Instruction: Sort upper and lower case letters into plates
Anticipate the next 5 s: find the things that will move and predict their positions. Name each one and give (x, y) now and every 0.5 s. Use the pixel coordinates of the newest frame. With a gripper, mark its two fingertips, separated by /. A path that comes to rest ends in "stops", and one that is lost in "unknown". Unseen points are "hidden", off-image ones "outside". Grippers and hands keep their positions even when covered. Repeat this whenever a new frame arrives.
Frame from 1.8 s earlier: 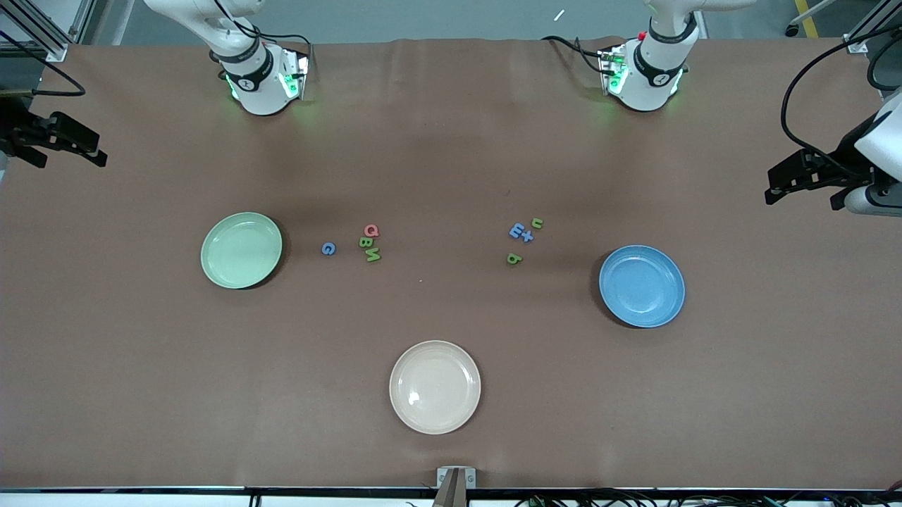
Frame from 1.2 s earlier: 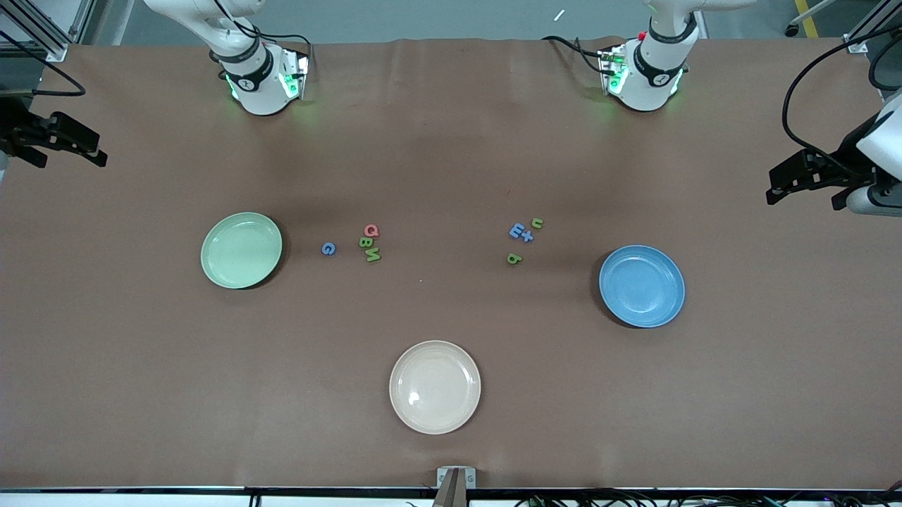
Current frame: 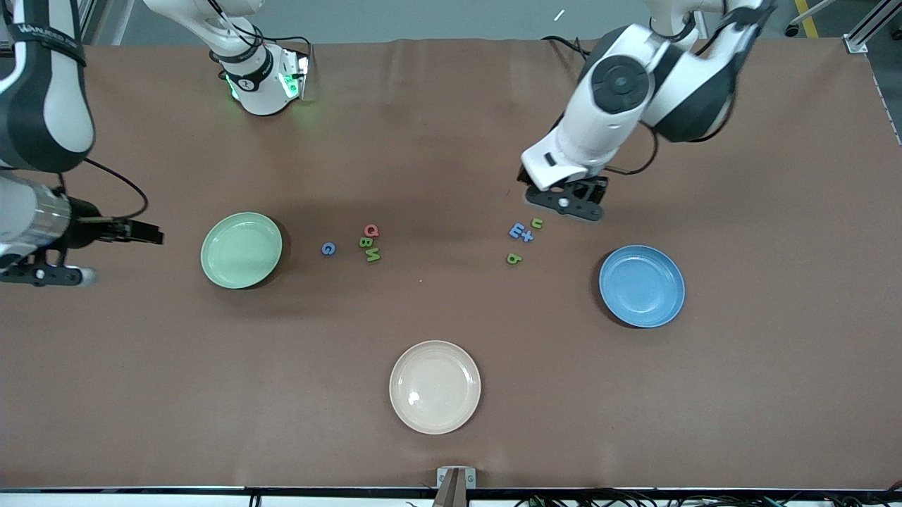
robot's left gripper: (531, 191)/(575, 203) (518, 198)/(555, 208) (517, 214)/(552, 224) (521, 213)/(550, 222) (522, 215)/(545, 222) (525, 216)/(543, 221) (529, 218)/(540, 222) (543, 229)/(553, 231) (582, 254)/(593, 255) (631, 269)/(643, 272) (641, 271)/(651, 274)
robot's right gripper: (114, 237)/(160, 239) (217, 253)/(255, 260) (282, 244)/(316, 252) (298, 250)/(329, 257) (311, 248)/(337, 254) (319, 249)/(335, 253) (307, 246)/(319, 249) (231, 248)/(244, 248) (231, 247)/(243, 247) (227, 244)/(256, 246) (280, 237)/(316, 243)

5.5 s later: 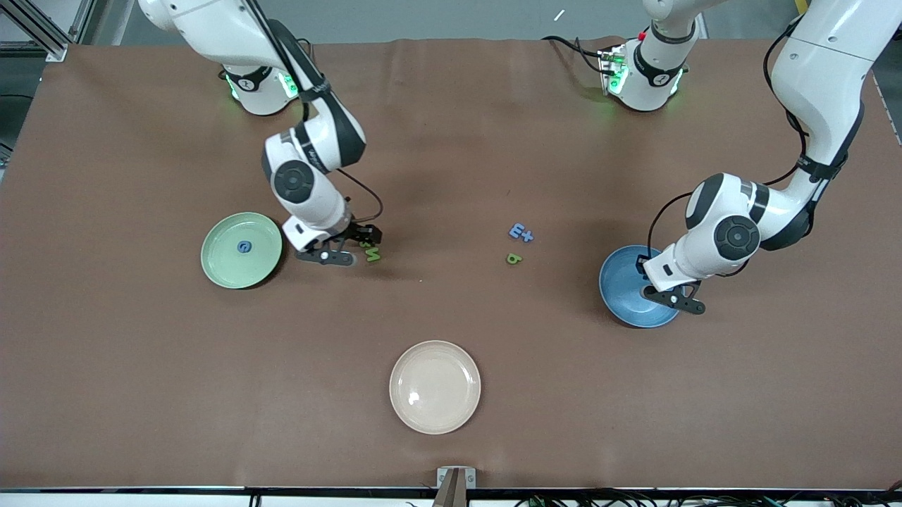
green letter N: (372, 255) (372, 255) (372, 255) (372, 255) (372, 255) hidden hidden hidden (257, 248) stops
robot's left gripper: (647, 270)/(658, 274) (647, 269)/(657, 272) (642, 270)/(660, 275) (607, 264)/(645, 272) (530, 249)/(569, 254) (497, 255)/(533, 259) (501, 257)/(528, 260) (505, 256)/(523, 258) (509, 256)/(524, 257) (550, 261)/(565, 262) (607, 275)/(623, 277)
robot's right gripper: (338, 239)/(373, 243) (363, 247)/(397, 246) (357, 256)/(389, 249) (359, 258)/(387, 253) (367, 258)/(381, 255) (336, 261)/(350, 258) (266, 259)/(280, 254) (244, 254)/(257, 249) (248, 249)/(260, 244) (240, 249)/(267, 240) (260, 244)/(296, 238)

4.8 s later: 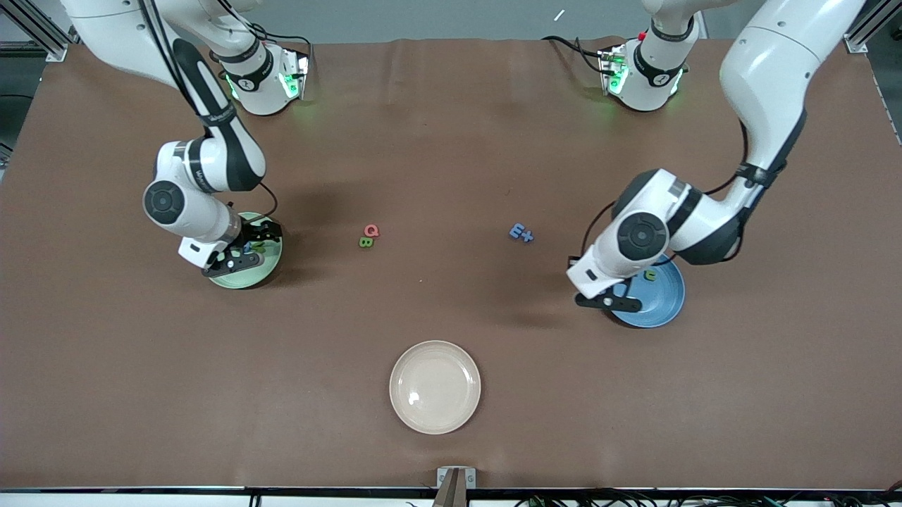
green letter B: (365, 242) (365, 242) (365, 242) (365, 242) (365, 242) (365, 242) (365, 242) (344, 244) (289, 241) (243, 237) (242, 235)
robot's left gripper: (586, 269)/(602, 270) (625, 279)/(640, 282) (618, 264)/(633, 267) (618, 265)/(640, 269) (587, 253)/(627, 255) (529, 244)/(563, 223) (509, 243)/(532, 214) (510, 243)/(529, 214) (506, 247)/(525, 219) (508, 242)/(525, 218) (509, 239)/(521, 221)
robot's right gripper: (242, 248)/(277, 239) (285, 237)/(321, 236) (326, 230)/(360, 237) (354, 232)/(384, 240) (355, 236)/(383, 243) (354, 237)/(382, 244) (361, 240)/(376, 243) (339, 240)/(352, 243) (280, 238)/(293, 239) (245, 238)/(258, 237) (237, 235)/(249, 233)

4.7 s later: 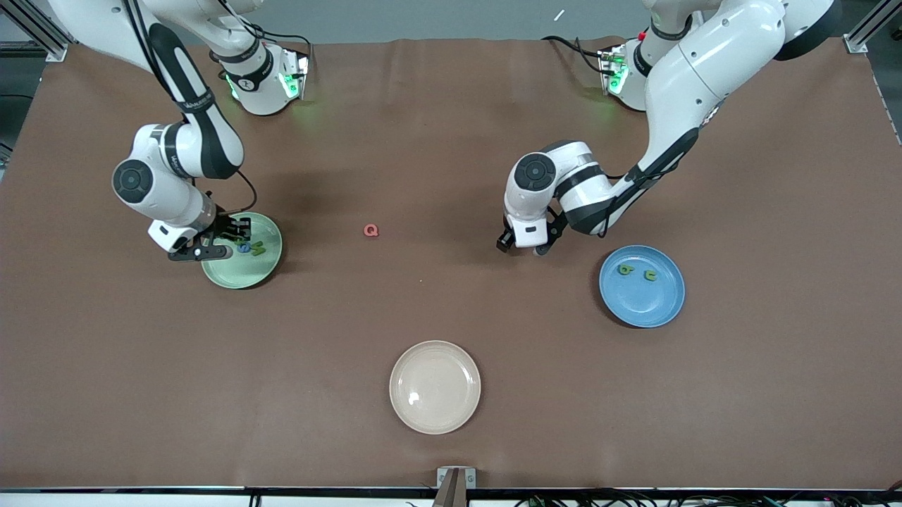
green letter B: (234, 235) (247, 235) stops
robot's left gripper: (508, 240)/(524, 218) (509, 237)/(519, 224) (512, 241)/(520, 230) (546, 260)/(557, 249) (606, 281)/(622, 277) (638, 291)/(655, 289) (644, 296)/(660, 295) (641, 297)/(657, 296) (626, 298)/(660, 298) (557, 272)/(594, 259) (497, 245)/(528, 225)
robot's right gripper: (234, 238)/(247, 237) (241, 233)/(253, 232) (234, 234)/(262, 230) (278, 231)/(313, 233) (318, 226)/(353, 228) (337, 222)/(371, 221) (354, 221)/(388, 220) (360, 225)/(388, 224) (362, 228)/(386, 226) (366, 231)/(379, 230) (349, 236)/(362, 235)

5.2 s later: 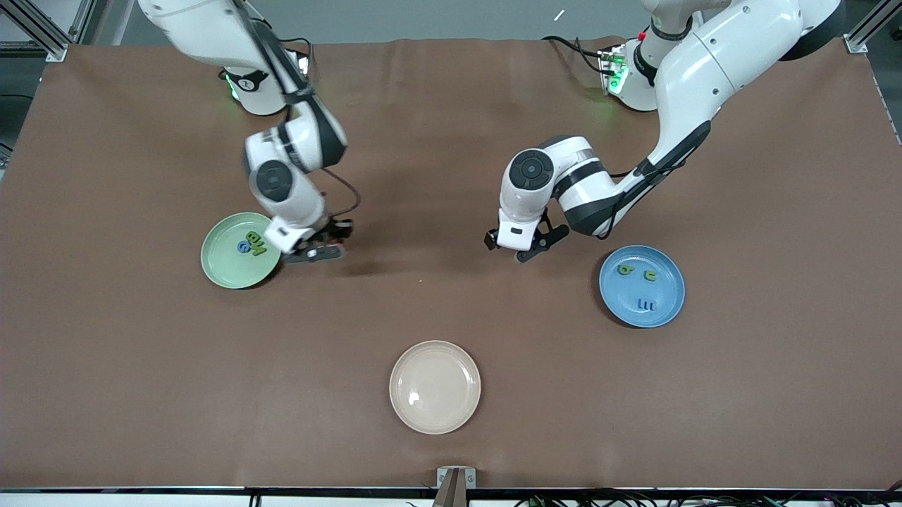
robot's left gripper: (500, 241)/(529, 222) (516, 241)/(544, 222) (516, 240)/(537, 226) (518, 238)/(528, 231) (521, 241)/(529, 236) (557, 259)/(568, 255) (614, 286)/(626, 286) (626, 295)/(637, 296) (622, 294)/(633, 295) (619, 295)/(642, 297) (617, 297)/(655, 299)
robot's right gripper: (325, 242)/(339, 240) (250, 254)/(263, 250) (232, 242)/(245, 237) (231, 235)/(243, 230) (230, 234)/(242, 229) (227, 233)/(239, 229) (215, 236)/(246, 226) (202, 241)/(237, 234) (125, 236)/(170, 230) (76, 233)/(126, 228) (52, 244)/(105, 239)

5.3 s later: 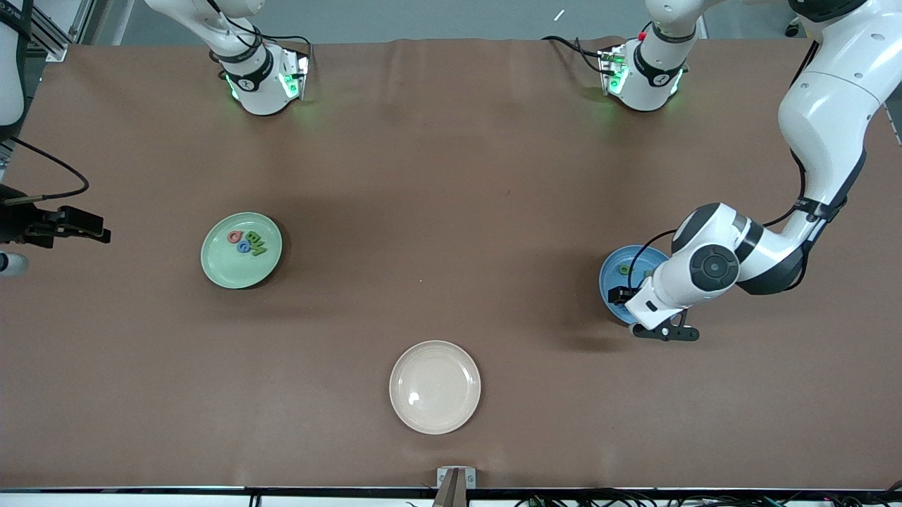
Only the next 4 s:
robot's left gripper: (618, 296)/(656, 298) (619, 273)/(657, 279) (642, 249)/(684, 253) (716, 214)/(768, 215) (760, 214)/(817, 213) (784, 226)/(842, 224) stops
robot's right gripper: (55, 243)/(108, 238) (63, 233)/(115, 227) (69, 226)/(122, 219) (62, 219)/(115, 213) (49, 193)/(104, 187) (47, 168)/(103, 163) stops

